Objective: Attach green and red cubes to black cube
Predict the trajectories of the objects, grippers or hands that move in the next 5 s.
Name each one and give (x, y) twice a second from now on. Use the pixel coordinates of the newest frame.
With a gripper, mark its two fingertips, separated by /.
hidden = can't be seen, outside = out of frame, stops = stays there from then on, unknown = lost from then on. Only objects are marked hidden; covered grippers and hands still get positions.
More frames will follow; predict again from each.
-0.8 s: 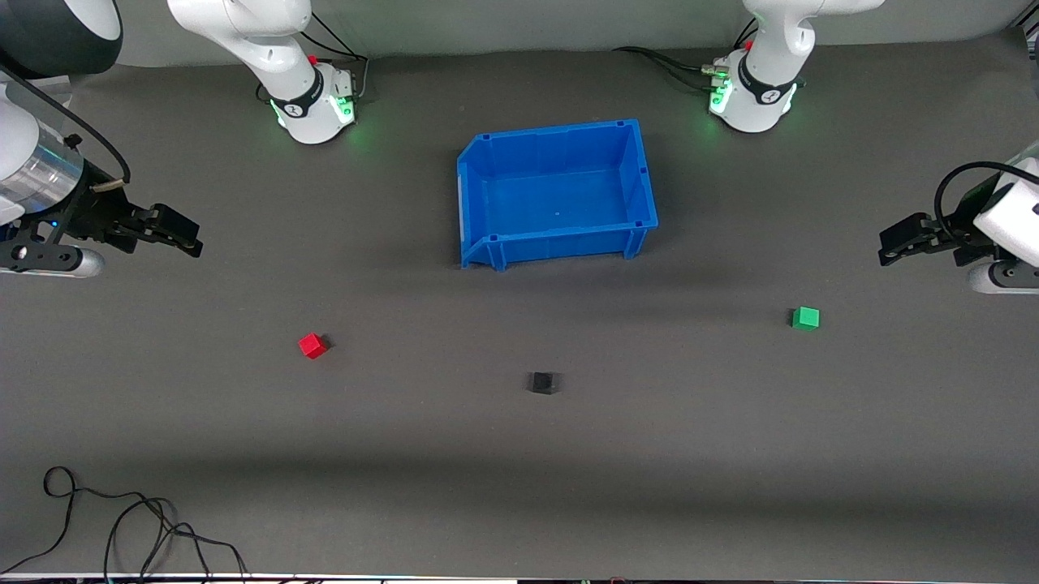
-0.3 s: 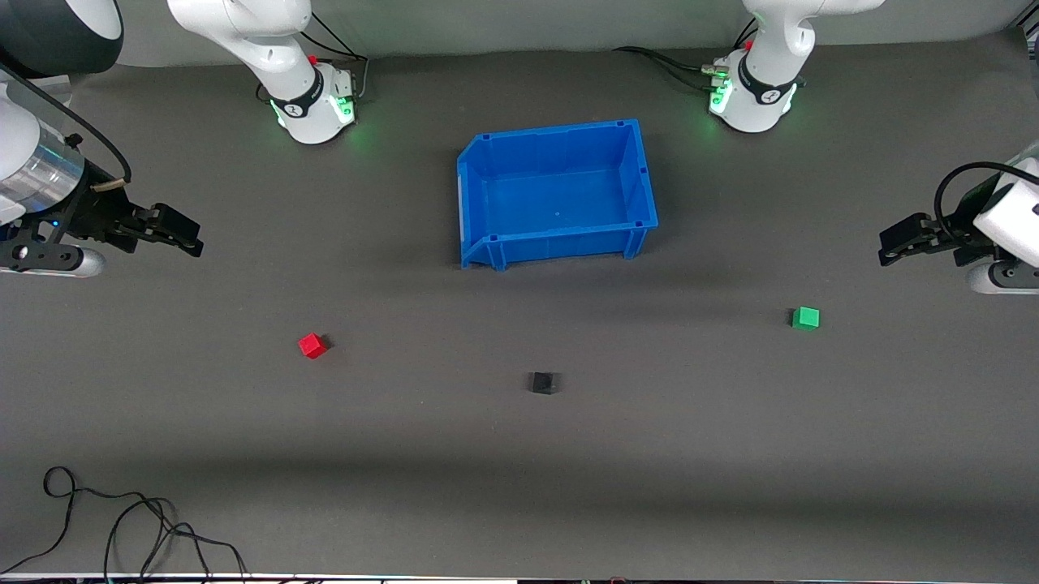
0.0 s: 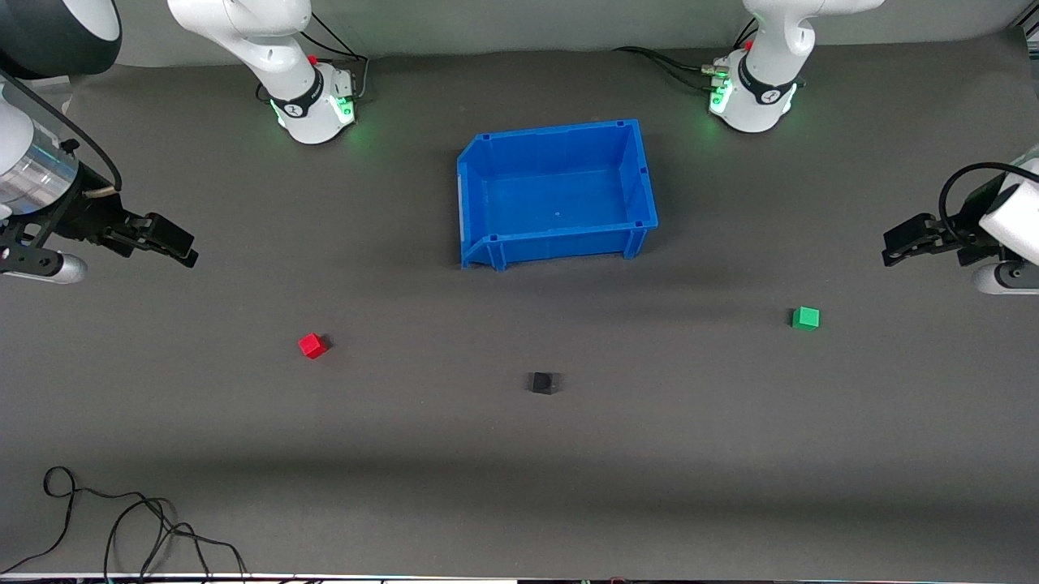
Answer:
red cube: (312, 346) (312, 346) (312, 346) (312, 346) (312, 346) (312, 346) (312, 346) (312, 346) (335, 350) (380, 357) (431, 363)
green cube: (805, 318) (805, 318) (805, 318) (805, 318) (805, 318) (805, 318) (805, 318) (805, 320) (791, 337) (763, 362) (704, 378)
robot's left gripper: (888, 260)/(958, 260) (920, 256)/(983, 240) (941, 272)/(958, 218) (920, 296)/(918, 241) (859, 325)/(854, 280) (820, 339)/(821, 299) (809, 342)/(811, 303) (806, 340)/(807, 309) (811, 341)/(810, 325) (793, 380)/(790, 362) (695, 392)/(695, 374)
robot's right gripper: (135, 252)/(193, 262) (175, 262)/(219, 284) (254, 264)/(278, 304) (280, 297)/(303, 334) (292, 316)/(314, 351) (307, 326)/(324, 362) (302, 328)/(318, 365) (302, 340)/(311, 360) (303, 349)/(311, 364) (358, 353)/(362, 370) (440, 363)/(438, 382)

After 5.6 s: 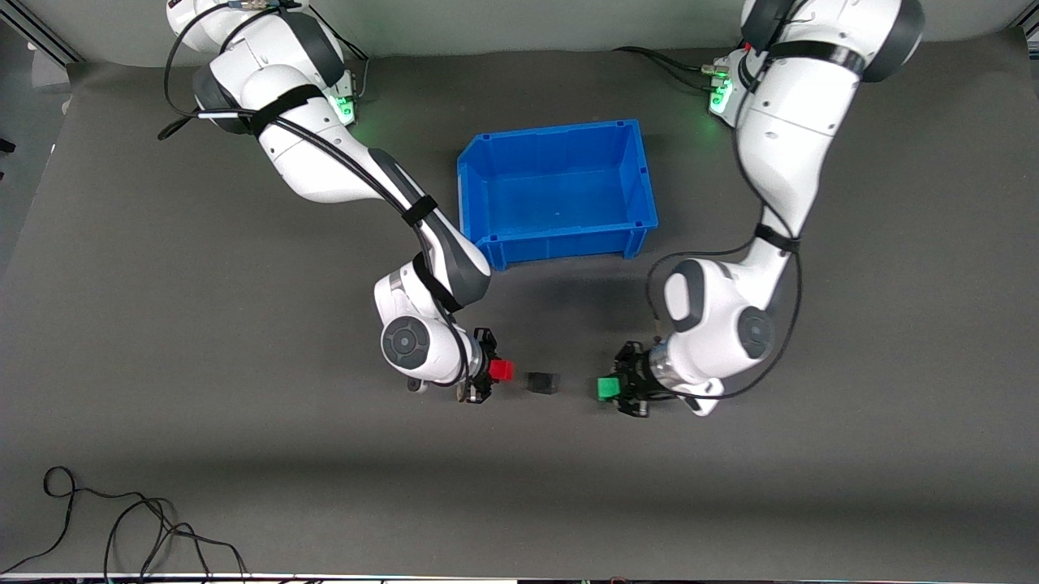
green cube: (607, 388) (585, 386) (568, 382) (559, 380) stops
robot's left gripper: (607, 399)/(605, 382) (584, 397)/(583, 380) (565, 395)/(564, 378) (559, 392)/(558, 375) (554, 389)/(552, 372) (566, 400)/(561, 357) (659, 408)/(661, 362) (802, 366)/(824, 321) (858, 302)/(900, 269) (867, 255)/(930, 253) (873, 248)/(941, 249)
robot's right gripper: (497, 361)/(495, 379) (506, 358)/(504, 376) (503, 376)/(501, 394) (509, 376)/(507, 394) (513, 369)/(510, 395) (498, 357)/(497, 403) (444, 344)/(459, 390) (350, 314)/(384, 354) (252, 282)/(297, 309) (158, 233)/(213, 247) (137, 228)/(196, 236)

